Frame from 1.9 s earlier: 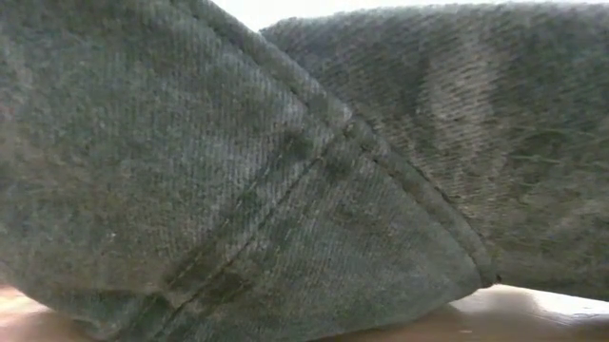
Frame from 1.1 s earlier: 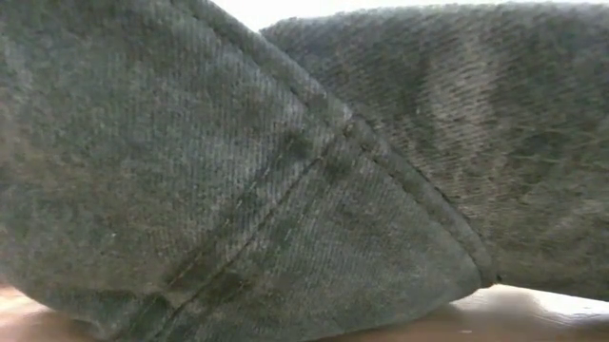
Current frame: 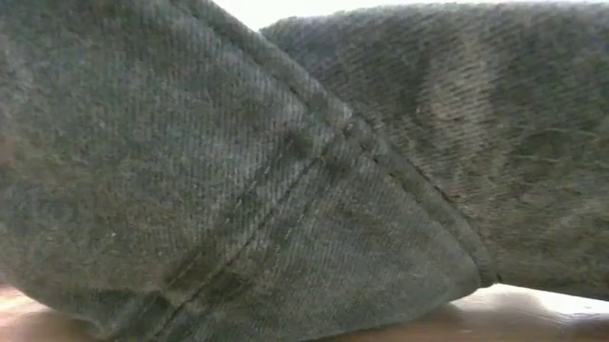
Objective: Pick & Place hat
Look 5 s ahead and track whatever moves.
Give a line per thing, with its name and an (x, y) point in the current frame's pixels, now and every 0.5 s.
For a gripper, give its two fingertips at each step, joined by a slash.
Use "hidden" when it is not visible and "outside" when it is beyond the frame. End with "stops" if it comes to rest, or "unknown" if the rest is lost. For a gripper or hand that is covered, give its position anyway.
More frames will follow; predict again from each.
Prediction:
dark green baseball cap: (300, 161) (300, 161) (300, 161) (300, 161) (300, 161) (300, 161) (300, 161) (301, 165) (309, 183) (303, 164) (281, 73)
right gripper: outside outside outside outside outside outside outside outside outside (366, 88)/(376, 86) (342, 30)/(350, 29)

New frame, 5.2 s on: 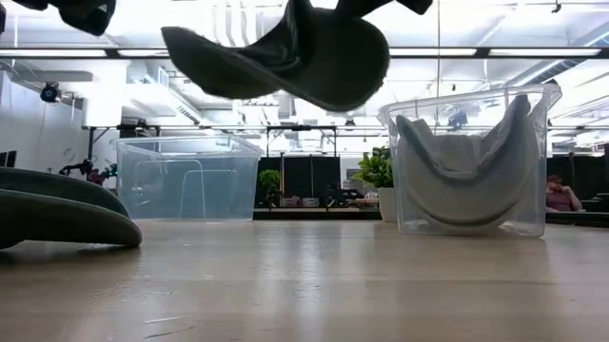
dark green baseball cap: (284, 57) (252, 23) (251, 38) (249, 53) (247, 68) (246, 63) (244, 59) (233, 58) (207, 56) (179, 64) (181, 90)
left gripper: outside outside outside outside outside outside (226, 44)/(238, 30) (220, 40)/(226, 34) (198, 39)/(204, 36) (175, 50)/(181, 47) (176, 83)/(181, 81)
right gripper: (340, 18)/(347, 17) (312, 4)/(319, 3) (312, 21)/(318, 21) (311, 38)/(317, 39) (311, 55)/(317, 57) (311, 50)/(317, 53) (311, 46)/(316, 49) (308, 45)/(316, 53) (304, 38)/(320, 62) (305, 15)/(320, 47) (311, 20)/(321, 38)

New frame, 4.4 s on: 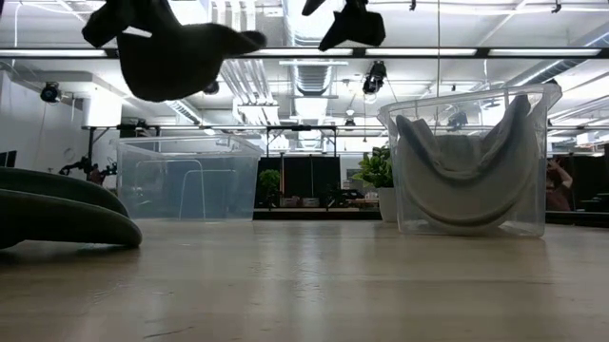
dark green baseball cap: (179, 59) (181, 85) (182, 111) (182, 128) (180, 160) (181, 183) stops
left gripper: (175, 44)/(181, 41) (176, 77)/(181, 74) (176, 109)/(182, 107) (173, 126)/(179, 124) (170, 115)/(184, 122) (179, 104)/(190, 108) (144, 95)/(158, 97) (93, 123)/(108, 125) (44, 166)/(62, 168) (36, 176)/(55, 183) (35, 179)/(48, 183)
right gripper: (304, 14)/(320, 49) (310, 19)/(321, 40) (316, 24)/(321, 30) (319, 24)/(324, 28) (322, 27)/(328, 31) (330, 35)/(336, 38) (324, 15)/(329, 18) outside outside (321, 6)/(327, 10) outside

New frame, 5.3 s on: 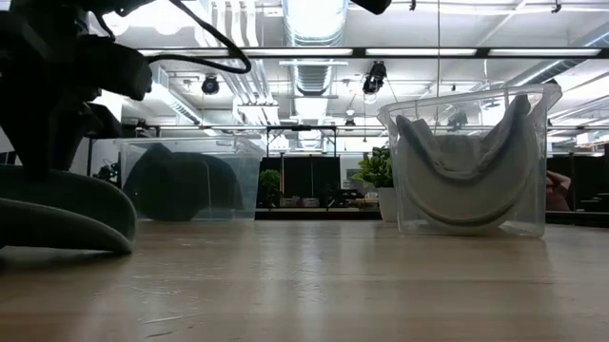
dark green baseball cap: (53, 210) (50, 203) (65, 136) (77, 102) (89, 69) (100, 43) (104, 47) (109, 52) (120, 58) (158, 70) (189, 81)
left gripper: (34, 181)/(42, 181) (37, 165)/(44, 165) (96, 98)/(103, 98) (115, 75)/(122, 75) (135, 52)/(141, 52) (150, 34)/(156, 34) (147, 35)/(158, 35) (145, 37)/(160, 37) (143, 38)/(162, 38) outside outside

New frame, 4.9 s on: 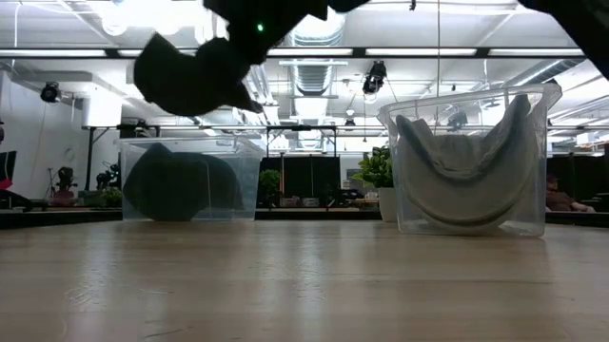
dark green baseball cap: (188, 80) (190, 88) (189, 105) (188, 129) (187, 152) stops
left gripper: outside outside outside outside outside outside outside (139, 5)/(134, 1) (145, 36)/(141, 32) (150, 61)/(146, 56) (150, 67)/(147, 62)
right gripper: (204, 84)/(209, 89) (208, 90)/(213, 96) (210, 95)/(216, 101) (212, 99)/(217, 105) (213, 103)/(219, 108) (287, 29)/(291, 35) outside (452, 30)/(454, 37) (461, 54)/(462, 61) (466, 72)/(468, 79) (466, 73)/(468, 80)

